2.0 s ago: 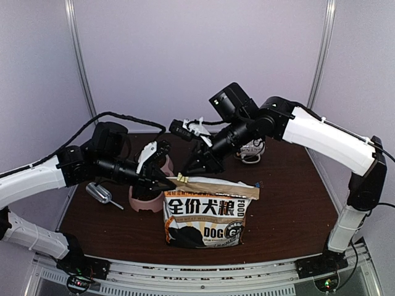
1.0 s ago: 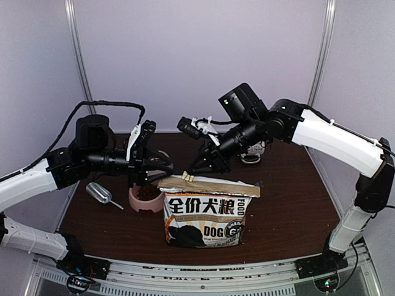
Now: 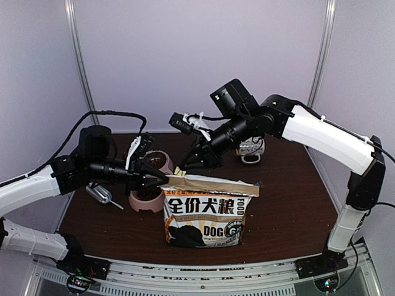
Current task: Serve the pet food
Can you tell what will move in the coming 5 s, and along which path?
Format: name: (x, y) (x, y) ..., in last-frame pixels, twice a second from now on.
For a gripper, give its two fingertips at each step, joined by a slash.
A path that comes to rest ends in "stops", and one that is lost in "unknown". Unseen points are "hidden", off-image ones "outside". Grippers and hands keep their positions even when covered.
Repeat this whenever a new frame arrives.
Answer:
dog food bag: (206, 212) (206, 212) (206, 212) (206, 212) (206, 212) (206, 212) (205, 211) (204, 211) (203, 211) (201, 211) (196, 210)
yellow binder clip: (181, 171) (174, 173) (177, 175) (181, 177) (182, 177) (180, 178) (180, 179) (176, 177) (175, 176) (173, 176) (167, 175)
robot's left gripper: (167, 179)/(167, 179) (167, 179)/(167, 179) (167, 179)/(167, 180) (168, 178)/(168, 179) (168, 179)/(168, 179) (168, 180)/(168, 180) (169, 180)/(169, 180) (165, 178)/(165, 179) (163, 178)/(163, 178) (162, 178)/(162, 178) (154, 176)/(154, 176)
robot's right gripper: (181, 167)/(182, 165) (174, 169)/(174, 167) (175, 174)/(175, 171) (184, 174)/(184, 171) (185, 174)/(186, 171) (181, 177)/(181, 174) (178, 177)/(178, 175) (192, 185)/(194, 171) (190, 177)/(194, 162) (182, 184)/(184, 178) (180, 184)/(181, 181)

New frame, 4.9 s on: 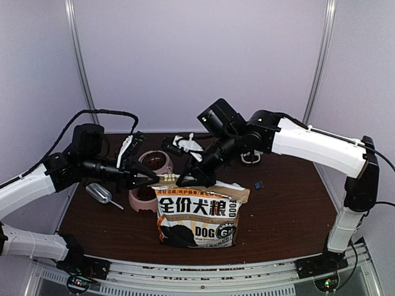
dog food bag: (199, 211) (186, 209) stops
yellow binder clip: (170, 176) (156, 171) (154, 172) (154, 172) hidden (153, 175) (153, 175) (153, 174) (154, 173) stops
robot's left gripper: (157, 177)/(157, 177) (145, 173)/(145, 173) (142, 171)/(142, 173) (148, 126)/(149, 145) (180, 162)/(178, 178) (178, 176)/(178, 179) (178, 176)/(178, 179) (178, 176)/(178, 178) (183, 155)/(183, 169) (120, 113)/(131, 119) (97, 132)/(111, 135)
robot's right gripper: (179, 183)/(180, 182) (198, 195)/(201, 184) (209, 192)/(210, 188) (209, 192)/(209, 191) (209, 192)/(209, 192) (212, 193)/(213, 186) (216, 194)/(220, 183) (212, 188)/(216, 181) (214, 185)/(214, 185) (238, 156)/(250, 151) (258, 170)/(268, 172)

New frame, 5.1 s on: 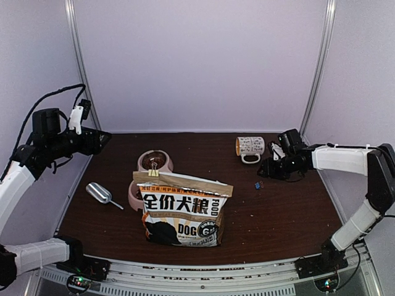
blue binder clip: (259, 185) (259, 185) (258, 183) (258, 179) (256, 155) (233, 144) (212, 153) (207, 159) stops
robot's left gripper: (96, 132)/(111, 135) (95, 132)/(110, 135) (96, 132)/(111, 136) (96, 132)/(111, 136) (110, 125)/(121, 129) (170, 131)/(176, 141) (198, 150)/(202, 157) (203, 158)/(203, 161) (203, 162)/(203, 162) (203, 161)/(203, 162) (200, 163)/(200, 164)
robot's right gripper: (258, 173)/(268, 175) (259, 180)/(265, 181) (258, 182)/(261, 183) (257, 181)/(257, 181) (263, 149)/(263, 149) (235, 139)/(235, 139) (209, 156)/(209, 156) (208, 155)/(208, 155) (207, 159)/(207, 159) (209, 159)/(212, 147) (216, 159)/(222, 146)

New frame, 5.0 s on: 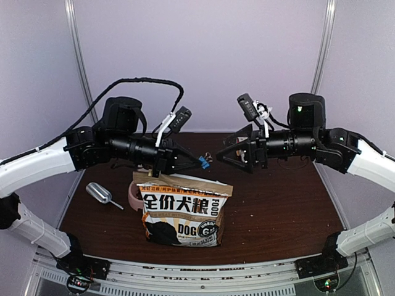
blue binder clip: (206, 161) (205, 161) (205, 163) (204, 164) (205, 166) (206, 167) (206, 162) (183, 171) (170, 170) (166, 171) (169, 175)
robot's left gripper: (200, 163)/(200, 164) (200, 164)/(200, 165) (200, 166)/(200, 167) (200, 167)/(200, 167) (200, 167)/(200, 168) (197, 158)/(200, 171) (145, 129)/(154, 140) (132, 159)/(139, 172) (140, 172)/(141, 176) stops
robot's right gripper: (217, 157)/(223, 143) (211, 169)/(214, 158) (205, 168)/(206, 160) (205, 167)/(206, 161) (205, 166)/(205, 162) (207, 166)/(207, 163) (207, 159)/(209, 156) (179, 168)/(181, 165) (168, 167)/(170, 165) (164, 169)/(166, 167) (169, 172)/(170, 170)

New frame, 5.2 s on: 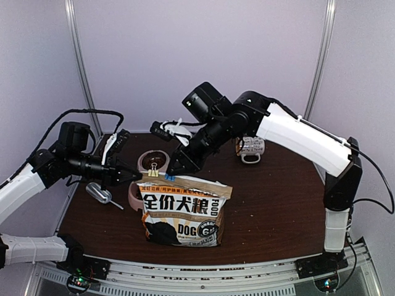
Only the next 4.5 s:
blue binder clip: (170, 176) (192, 180) (201, 181) (209, 183) (215, 185) stops
robot's left gripper: (141, 175)/(141, 175) (140, 175)/(141, 175) (141, 174)/(141, 175) (141, 174)/(141, 175) (141, 174)/(141, 175) (141, 174)/(141, 175) (134, 155)/(140, 167) (102, 141)/(116, 139) (66, 182)/(79, 173) (74, 164)/(92, 161)
robot's right gripper: (170, 172)/(172, 170) (192, 177)/(194, 174) (203, 179)/(204, 177) (205, 180)/(206, 177) (214, 182)/(215, 179) (212, 183)/(215, 177) (209, 179)/(220, 161) (255, 146)/(274, 144) (302, 164)/(321, 170) (306, 159)/(326, 165)

